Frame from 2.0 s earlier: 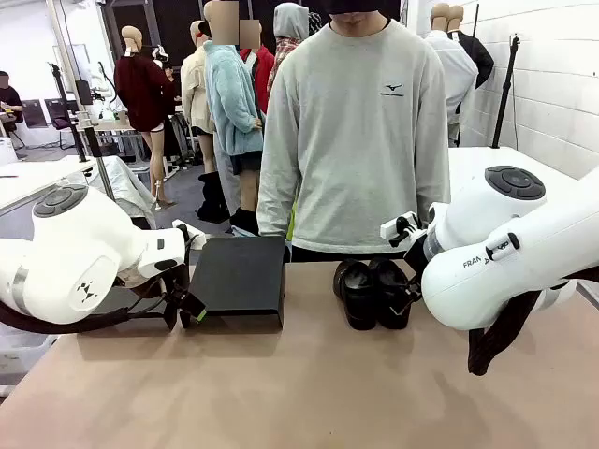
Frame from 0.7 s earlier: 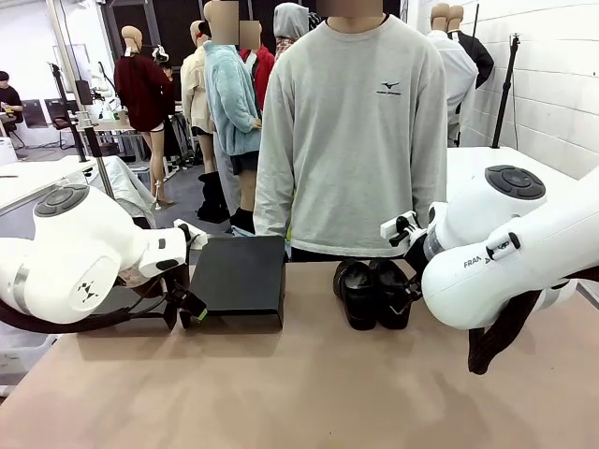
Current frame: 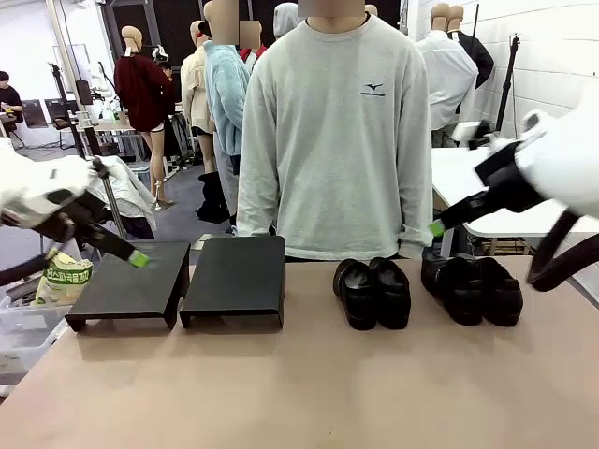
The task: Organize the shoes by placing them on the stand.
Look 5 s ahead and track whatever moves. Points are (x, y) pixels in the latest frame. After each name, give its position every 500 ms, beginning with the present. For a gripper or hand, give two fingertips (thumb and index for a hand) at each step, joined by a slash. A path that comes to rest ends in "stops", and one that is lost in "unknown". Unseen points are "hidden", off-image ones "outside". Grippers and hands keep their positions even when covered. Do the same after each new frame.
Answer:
black leather loafer: (355, 294) (355, 294) (355, 294) (355, 294) (354, 290) (354, 286) (346, 248) (338, 200) (332, 190) (326, 190) (324, 190)
hand on the right: outside outside (402, 261)/(407, 272) (366, 231)/(360, 255) (357, 237)/(358, 256) (348, 243)/(356, 256) (337, 214)/(345, 228) (346, 177)/(341, 196) (345, 170)/(337, 191) (341, 170)/(332, 193) (340, 170)/(332, 194)
robot's left gripper: (142, 263)/(118, 249) (95, 254)/(74, 244) (88, 246)/(68, 237) stops
robot's right gripper: (465, 220)/(433, 230) (523, 229)/(495, 228) (525, 231)/(501, 227) (523, 234)/(499, 230) (525, 234)/(501, 230) (525, 234)/(501, 230) (525, 234)/(501, 230) (525, 234)/(501, 230) (525, 234)/(501, 231) (525, 235)/(501, 231) (497, 248)/(466, 247)

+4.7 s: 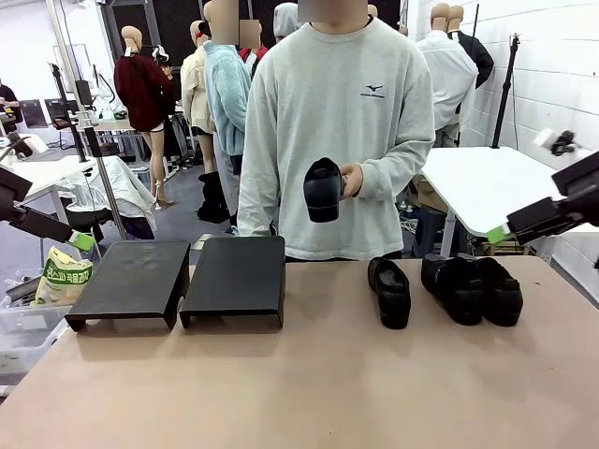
black leather loafer: (324, 190) (324, 190) (324, 191) (325, 189) (331, 182) (335, 177) (336, 177) (338, 176) (333, 174) stops
black leather dress shoe: (453, 288) (453, 288) (453, 288) (453, 288) (453, 288) (453, 288) (453, 288) (453, 288) (453, 288) (454, 285) (458, 276)
red-brown shoe brush: hidden hidden hidden (318, 149) (322, 137) (324, 130) (325, 132) (327, 133) (316, 124) (320, 145) (323, 126)
hand on the left: outside outside outside (329, 131)/(322, 149) (327, 119)/(324, 138) (328, 113)/(328, 131) (334, 116)/(334, 132) (341, 119)/(340, 132) (338, 101)/(329, 114) (332, 130)/(333, 139) (321, 112)/(331, 128)
hand on the right: (339, 170)/(330, 194) (341, 170)/(332, 194) (344, 170)/(334, 194) (346, 169)/(337, 193) (349, 165)/(340, 188) (352, 163)/(343, 184) stops
robot's right gripper: (518, 240)/(491, 238) (492, 252)/(461, 252) (485, 266)/(453, 267) (489, 261)/(455, 267) (474, 270)/(439, 282) (465, 279)/(430, 286) (461, 286)/(425, 291) (459, 288)/(425, 292) (452, 296)/(434, 299) (446, 298)/(444, 298) (450, 285)/(449, 285)

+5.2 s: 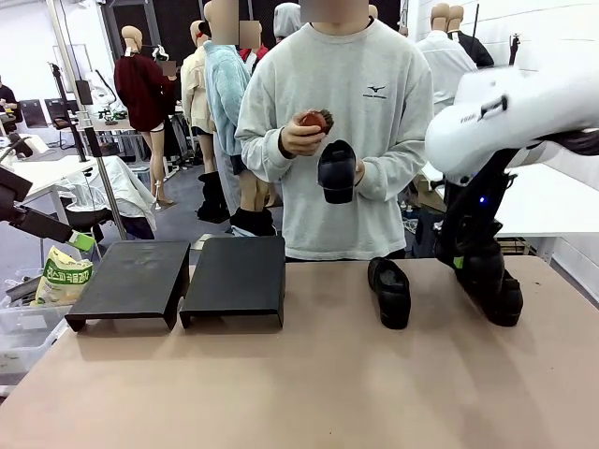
black leather dress shoe: (472, 259) (478, 258) (464, 272) (409, 289) (370, 314) (352, 344) (350, 360) (348, 367) (344, 371) (341, 374) (341, 374)
red-brown shoe brush: (316, 123) (309, 136) (309, 154) (313, 154) hidden hidden (319, 160) (315, 160) (309, 161) (303, 162) hidden
hand on the left: (312, 110)/(320, 129) (308, 117)/(314, 144) (310, 122)/(309, 148) (314, 131)/(317, 143) outside outside (319, 138)/(315, 157) (315, 141)/(312, 158) (308, 145)/(305, 158) (300, 150)/(299, 159) (336, 132)/(339, 140)
robot's right gripper: (459, 268)/(458, 268) (467, 268)/(465, 268) (458, 282)/(455, 282) (397, 297)/(395, 297) (346, 323)/(344, 324) (333, 355)/(330, 355) (334, 372)/(332, 373) (331, 383)/(322, 384) (343, 381)/(307, 382) (351, 360)/(299, 362) (352, 358)/(300, 359)

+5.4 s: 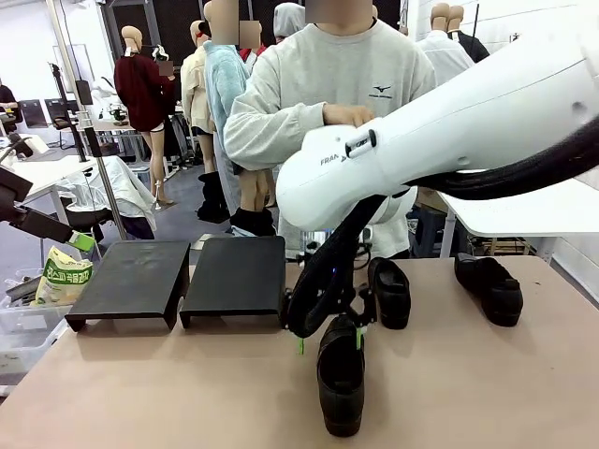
black leather loafer: hidden (341, 178) (339, 172) (345, 176) (340, 172) (342, 174) (346, 175) (347, 167) (348, 159) stops
red-brown shoe brush: hidden hidden (356, 150) (354, 135) (356, 133) (356, 128) (352, 130) (339, 168) (326, 206) (318, 208) (314, 186)
hand on the left: (364, 118)/(372, 125) outside (356, 117)/(365, 142) (357, 115)/(367, 132) (358, 110)/(369, 127) (357, 107)/(367, 123) (354, 113)/(362, 128) (341, 153)/(346, 167) (328, 193)/(329, 206) (319, 195)/(320, 207) (313, 171)/(314, 183)
robot's left gripper: (89, 246)/(68, 237) (89, 246)/(68, 237) (89, 246)/(68, 237) (132, 243)/(105, 234) (183, 319)/(150, 297) (181, 320)/(148, 298) (245, 378)/(207, 351) (291, 394)/(245, 374) (332, 369)/(284, 359) (342, 377)/(295, 373) (345, 376)/(297, 373)
robot's right gripper: (353, 349)/(301, 352) (410, 294)/(354, 307) (525, 334)/(475, 345) (531, 340)/(484, 351) stops

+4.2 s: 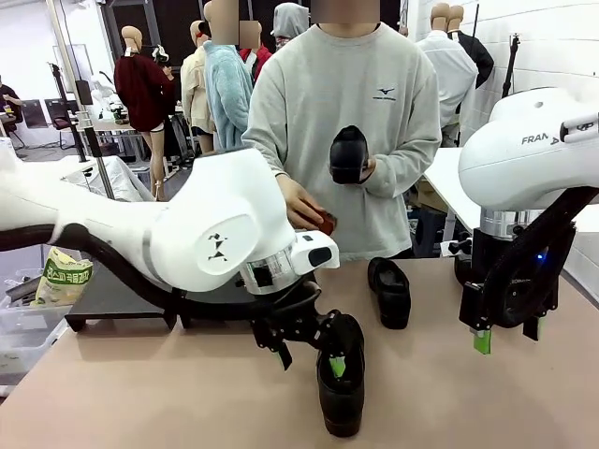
black leather dress shoe: (341, 374) (341, 374) (341, 374) (341, 374) (341, 374) (341, 374) (325, 362) (298, 342) (243, 308) (169, 257) (170, 264)
red-brown shoe brush: (321, 221) (317, 199) (312, 178) (308, 156) (324, 175) (340, 194) (343, 205) (337, 209) (343, 210) (335, 204) (334, 221)
hand on the left: (323, 209)/(323, 222) (317, 185)/(318, 198) (311, 162)/(312, 174) (305, 138)/(307, 150) (318, 163)/(327, 177) (331, 188)/(347, 204) (332, 201)/(350, 218) (326, 206)/(342, 223) (333, 210)/(345, 225) (324, 204)/(338, 219) (323, 220)/(335, 235)
robot's left gripper: (340, 372)/(291, 364) (344, 377)/(296, 374) (342, 376)/(294, 374) (344, 377)/(294, 374) (347, 389)/(301, 385) (338, 394)/(315, 392) (325, 396)/(323, 396) (319, 392)/(316, 392) (207, 334)/(205, 334) (142, 286)/(139, 286) (146, 289)/(144, 289)

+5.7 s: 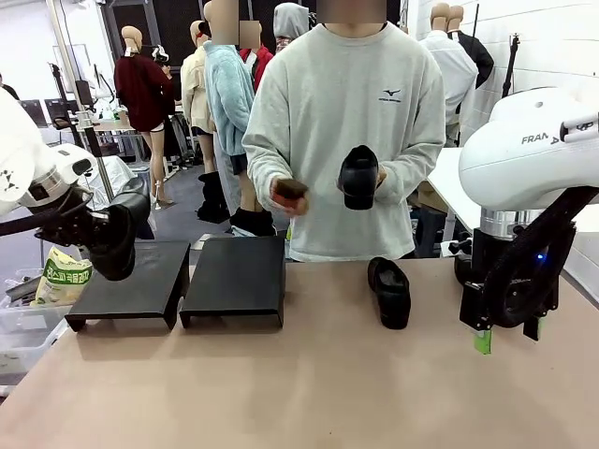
black leather loafer: (358, 177) (352, 178) (348, 179) (346, 199) (345, 233) (344, 268) (344, 284) (344, 290) stops
black leather dress shoe: (120, 229) (103, 238) (107, 239) (111, 244) (108, 254) (106, 265) stops
red-brown shoe brush: (290, 195) (312, 208) (309, 209) (306, 209) (304, 209) (301, 210) (306, 209) (310, 209) (313, 210) stops
hand on the left: (274, 192)/(293, 210) (302, 199)/(311, 225) (300, 200)/(308, 226) (297, 201)/(306, 226) (297, 200)/(304, 226) (297, 199)/(301, 226) (301, 199)/(306, 225) (304, 200)/(309, 226) stops
hand on the right: (379, 172)/(369, 191) (371, 172)/(364, 191) (367, 174)/(360, 192) (359, 187)/(357, 204) (349, 209)/(354, 225) (340, 230)/(351, 245) (340, 249)/(336, 259) (343, 253)/(327, 257) (353, 249)/(344, 254) (363, 246)/(359, 255) outside
robot's left gripper: (99, 249)/(97, 249) (75, 256)/(73, 256) (78, 258)/(76, 258) (88, 267)/(86, 267) (85, 274)/(83, 274) (85, 276)/(73, 278) (84, 264)/(51, 268) (84, 258)/(40, 263) (85, 258)/(40, 263) (85, 258)/(40, 263) (86, 245)/(38, 251)

